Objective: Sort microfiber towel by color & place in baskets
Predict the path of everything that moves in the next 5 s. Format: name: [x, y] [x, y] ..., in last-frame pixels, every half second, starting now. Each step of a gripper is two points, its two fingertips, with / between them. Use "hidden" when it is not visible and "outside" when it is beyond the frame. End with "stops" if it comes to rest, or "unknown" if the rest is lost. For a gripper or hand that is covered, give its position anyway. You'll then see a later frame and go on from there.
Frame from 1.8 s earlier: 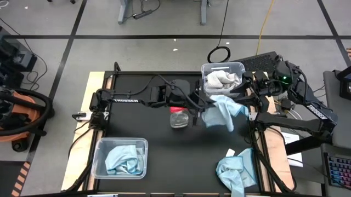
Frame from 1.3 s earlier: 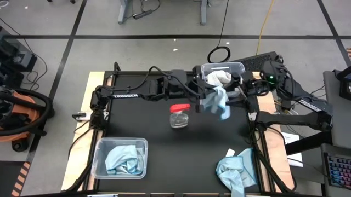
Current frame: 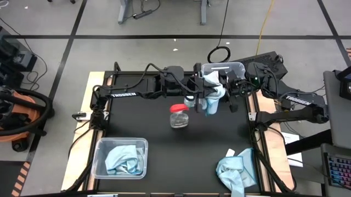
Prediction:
light blue microfiber towel: [211, 99] [213, 97] [215, 96] [217, 95] [217, 94] [213, 94] [192, 99] [166, 116] [136, 144] [122, 154] [121, 158]
robot's left gripper: [220, 88]/[220, 90] [218, 88]/[218, 93] [208, 83]/[208, 95] [210, 92]/[211, 103] [214, 89]/[215, 98] [215, 96]/[215, 97] [201, 95]/[201, 97] [164, 119]/[164, 120] [133, 147]/[133, 149] [122, 161]/[121, 163] [120, 161]/[120, 163]
robot's right gripper: [207, 95]/[206, 93] [210, 93]/[210, 92] [214, 94]/[214, 93] [215, 90]/[215, 90] [213, 91]/[212, 90] [212, 93]/[211, 91] [220, 99]/[218, 89] [233, 100]/[230, 90] [235, 101]/[232, 91] [238, 102]/[235, 92] [242, 104]/[239, 95]

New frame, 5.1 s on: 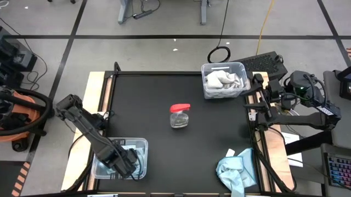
robot's left gripper: [121, 161]/[121, 164] [123, 158]/[123, 166] [126, 159]/[126, 168] [125, 159]/[123, 169] [124, 160]/[122, 171] [127, 160]/[127, 162] [128, 164]/[127, 168] [126, 156]/[125, 164] [132, 144]/[131, 153] stops
robot's right gripper: [243, 105]/[239, 96] [244, 111]/[239, 102] [246, 121]/[241, 114] [245, 121]/[241, 115] [244, 120]/[241, 115] [243, 119]/[241, 114] [241, 119]/[239, 114] [239, 121]/[237, 116] [233, 135]/[231, 130] [238, 160]/[236, 153] [244, 181]/[243, 172]

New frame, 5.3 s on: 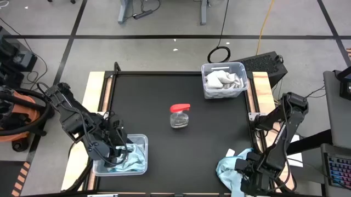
light blue microfiber towel with white tag: [236, 172] [236, 172] [234, 173] [224, 173] [206, 160] [194, 149] [183, 138] [176, 132] [174, 132] [164, 137] [136, 149]
robot's left gripper: [133, 144]/[131, 152] [132, 145]/[131, 153] [132, 145]/[131, 153] [135, 148]/[133, 157] [147, 140]/[144, 151] [165, 135]/[164, 149] [174, 120]/[176, 141] [179, 129]/[178, 149] [179, 135]/[178, 141] [169, 143]/[168, 145] [135, 155]/[135, 156]
robot's right gripper: [243, 184]/[245, 173] [236, 177]/[241, 166] [232, 181]/[234, 176] [230, 177]/[230, 177] [212, 159]/[212, 159] [196, 139]/[196, 139] [187, 130]/[187, 129] [177, 131]/[178, 130] [178, 130]/[178, 129] [180, 139]/[181, 131] [184, 148]/[185, 136]

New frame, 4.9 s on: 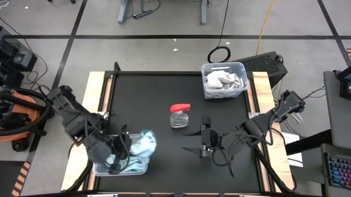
light blue microfiber towel with white tag: [139, 147] [126, 153] [126, 154] [126, 155] stops
robot's left gripper: [142, 153]/[142, 154] [121, 160]/[121, 161] [120, 157]/[120, 158] [126, 157]/[126, 159] [126, 157]/[126, 162] [127, 154]/[125, 164] [124, 153]/[123, 163] [130, 152]/[130, 157] [129, 154]/[129, 156] [131, 154]/[130, 161] [128, 142]/[127, 149]
robot's right gripper: [184, 147]/[184, 135] [186, 148]/[186, 136] [186, 147]/[186, 136] [187, 148]/[187, 137] [188, 150]/[188, 138] [189, 149]/[189, 137] [195, 144]/[194, 132] [195, 144]/[195, 132] [195, 144]/[195, 132] [202, 138]/[202, 126] [221, 121]/[222, 110]

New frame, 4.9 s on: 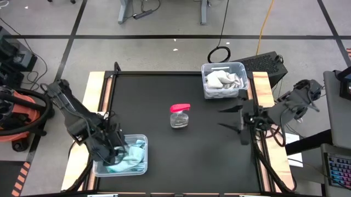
robot's left gripper: [128, 146]/[127, 153] [127, 121]/[127, 128] [122, 106]/[124, 112] [123, 99]/[125, 104] [122, 99]/[125, 104] [124, 103]/[125, 107] [128, 107]/[130, 111] [132, 111]/[133, 115] stops
robot's right gripper: [218, 124]/[218, 113] [232, 111]/[233, 102] [237, 107]/[238, 98] [245, 100]/[244, 94] [242, 98]/[243, 93] [232, 104]/[235, 101] [229, 104]/[232, 101] [229, 104]/[232, 102] [228, 107]/[231, 103] stops

